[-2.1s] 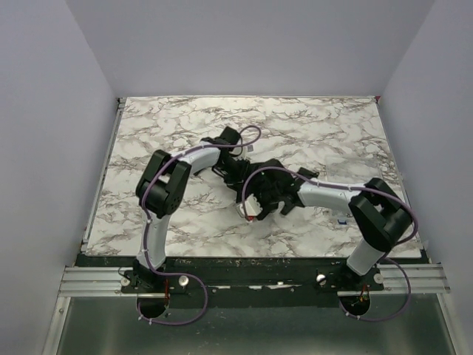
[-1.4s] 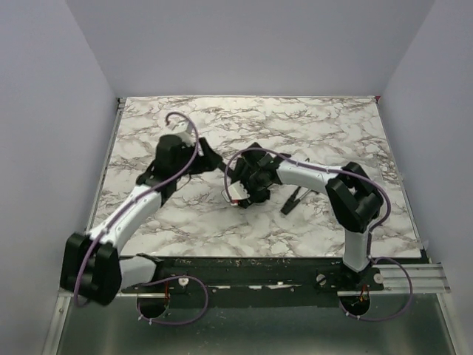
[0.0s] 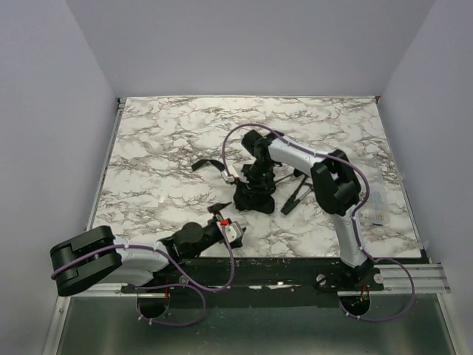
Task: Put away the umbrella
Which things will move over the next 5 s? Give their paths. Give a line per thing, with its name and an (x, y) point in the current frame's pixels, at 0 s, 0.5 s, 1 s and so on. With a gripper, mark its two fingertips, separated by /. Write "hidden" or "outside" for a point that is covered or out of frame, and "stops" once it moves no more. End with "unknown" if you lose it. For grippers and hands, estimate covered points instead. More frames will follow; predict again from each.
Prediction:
black folding umbrella: (257, 192) (271, 211) (281, 225) (283, 228) (285, 228) (282, 212) (281, 206) (273, 203) (268, 200) stops
black rubber mallet: (297, 194) (301, 197) (305, 201) stops
small claw hammer: (305, 195) (308, 201) (311, 206) stops
robot's left gripper: (233, 203)/(246, 227) (241, 200)/(253, 223) (249, 210)/(260, 235) (258, 225)/(265, 252) (267, 224)/(274, 248) (268, 226)/(271, 232) (263, 221)/(267, 227) (261, 211)/(265, 215) (259, 210)/(262, 212) (243, 196)/(254, 198) (218, 210)/(230, 205)
robot's right gripper: (254, 207)/(249, 199) (265, 226)/(259, 220) (276, 242)/(273, 236) (276, 242)/(273, 236) (276, 243)/(273, 236) (272, 227)/(268, 216) (278, 183)/(274, 165) (278, 213)/(265, 188) (273, 212)/(265, 193) (265, 206)/(260, 197) (264, 213)/(259, 204)

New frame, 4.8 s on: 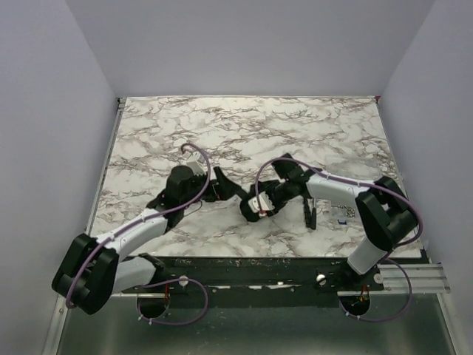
black folding umbrella: (268, 199) (267, 203) (266, 208) (263, 210) (260, 209) (261, 209) (266, 212) (272, 213) (279, 207) (282, 203) (277, 205)
robot's left gripper: (223, 187)/(240, 186) (223, 195)/(230, 190) (225, 166)/(232, 162) (185, 150)/(207, 147) (221, 183)/(234, 207) (244, 209)/(247, 234) (254, 201)/(255, 222) (262, 216)/(263, 219) (265, 213)/(268, 217) (270, 213)/(273, 215) (270, 213)/(272, 214)
robot's right gripper: (266, 209)/(261, 201) (265, 215)/(259, 207) (266, 220)/(260, 212) (260, 222)/(255, 214) (254, 217)/(255, 212) (256, 217)/(257, 212) (261, 220)/(261, 216) (269, 221)/(269, 216) (276, 184)/(276, 170) (292, 206)/(280, 182) (283, 216)/(275, 202)

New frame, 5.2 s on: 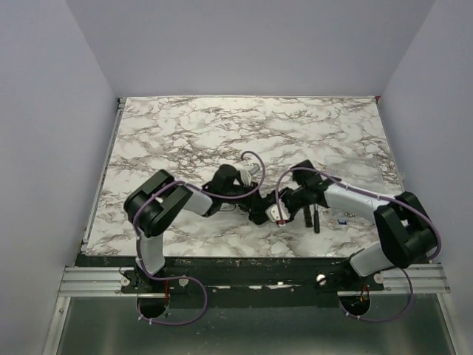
black folding umbrella: (275, 206) (268, 205) (264, 208) (262, 210) (263, 211) (264, 213) (275, 229) (285, 239) (289, 234) (290, 223) (285, 213)
black rubber mallet: (305, 200) (301, 198) (298, 199) (296, 200) (295, 201) (295, 202) (301, 213) (302, 217) (303, 220) stops
robot's left gripper: (266, 210)/(268, 211) (233, 185)/(250, 191) (221, 209)/(230, 204) (242, 194)/(244, 192) (244, 193)/(245, 192) (220, 172)/(231, 169) (247, 213)/(255, 231) (268, 226)/(267, 246) (272, 229)/(272, 244) (269, 223)/(273, 235) (265, 216)/(271, 224)
robot's right gripper: (276, 212)/(271, 204) (267, 212)/(262, 203) (263, 214)/(258, 206) (259, 216)/(253, 208) (255, 217)/(251, 209) (259, 221)/(258, 215) (265, 229)/(266, 227) (275, 237)/(276, 236) (279, 236)/(280, 234) (275, 172)/(278, 158) (289, 188)/(285, 161)

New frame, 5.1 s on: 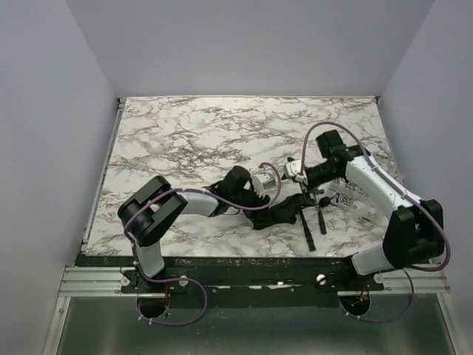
small claw hammer: (320, 211) (320, 211) (313, 209) (310, 207) stops
clear plastic screw box: (364, 189) (367, 180) stops
robot's left gripper: (265, 217)/(270, 223) (266, 216)/(271, 222) (264, 212)/(269, 217) (240, 191)/(257, 198) (242, 203)/(254, 199) (257, 212)/(267, 202) (257, 203)/(264, 197) (256, 194)/(263, 188) (245, 192)/(260, 191) (235, 182)/(252, 183) (243, 191)/(256, 193)
robot's right gripper: (290, 205)/(282, 179) (282, 227)/(273, 207) (276, 216)/(273, 208) stops

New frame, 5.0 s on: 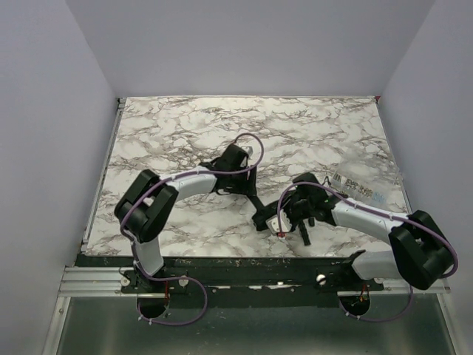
robot's left gripper: (242, 191)/(255, 193) (248, 190)/(257, 192) (249, 191)/(254, 192) (254, 195)/(254, 195) (253, 205)/(253, 205) (259, 199)/(259, 199) (265, 197)/(265, 197) (269, 206)/(269, 206) (271, 206)/(271, 206) (277, 213)/(277, 213) (274, 214)/(278, 214)

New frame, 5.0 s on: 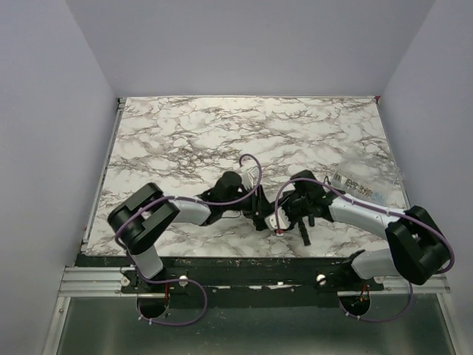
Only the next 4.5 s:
black folding umbrella: (282, 209) (281, 209) (268, 205) (238, 198) (228, 197) (227, 198) stops
robot's left gripper: (273, 214)/(278, 213) (240, 192)/(251, 194) (194, 187)/(214, 188) (189, 200)/(208, 197) (179, 201)/(198, 193) (191, 195)/(203, 190) (196, 193)/(206, 190) (202, 194)/(207, 192) (191, 184)/(206, 181) (174, 183)/(195, 183)
robot's right gripper: (278, 217)/(274, 209) (277, 216)/(273, 208) (264, 211)/(262, 203) (229, 201)/(228, 192) (224, 203)/(227, 181) (276, 187)/(277, 186) (284, 204)/(284, 203) (250, 203)/(250, 202) (264, 205)/(270, 192) (225, 206)/(224, 182)

